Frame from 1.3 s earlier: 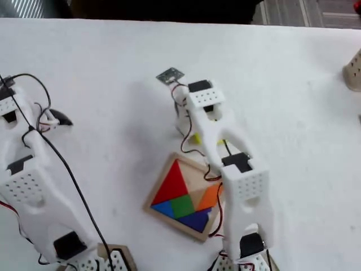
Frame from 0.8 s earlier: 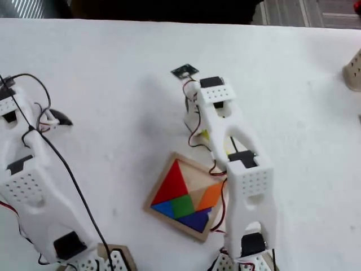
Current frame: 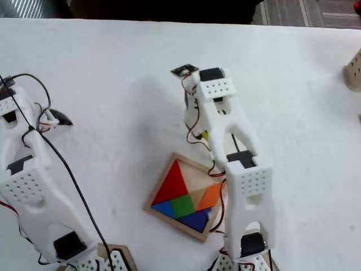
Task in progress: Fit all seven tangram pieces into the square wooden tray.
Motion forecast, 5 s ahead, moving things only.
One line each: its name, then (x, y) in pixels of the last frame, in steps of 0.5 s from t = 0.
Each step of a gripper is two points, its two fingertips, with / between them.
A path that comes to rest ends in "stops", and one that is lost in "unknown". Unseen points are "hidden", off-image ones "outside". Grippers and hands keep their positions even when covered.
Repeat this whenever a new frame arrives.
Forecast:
yellow triangle tangram piece: (216, 141) (202, 155) (197, 166) (202, 171) (203, 172) (202, 172) (202, 172) (201, 173) (199, 174) (198, 176) (197, 177)
left gripper: (73, 124)/(58, 126) (73, 124)/(58, 126) (73, 124)/(58, 126) (72, 126)/(57, 127) (76, 131)/(61, 133) (89, 143)/(74, 143) (116, 162)/(101, 159) (132, 172)/(118, 168) (133, 172)/(120, 169) (134, 171)/(123, 169) (125, 185)/(114, 184)
right gripper: (200, 138)/(212, 136) (186, 154)/(198, 150) (178, 161)/(191, 157) (170, 151)/(184, 147) (199, 159)/(211, 156) (222, 167)/(234, 164) (225, 166)/(235, 164) (226, 168)/(236, 166) (226, 174)/(235, 172) (225, 180)/(234, 178) (230, 197)/(240, 194)

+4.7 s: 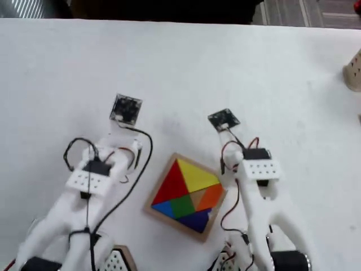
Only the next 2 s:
left gripper: (134, 171)/(124, 169) (119, 195)/(108, 193) (106, 208)/(92, 206) (106, 213)/(92, 210) (105, 215)/(92, 211)
right gripper: (225, 182)/(234, 180) (234, 207)/(244, 204) (233, 221)/(243, 218) stops

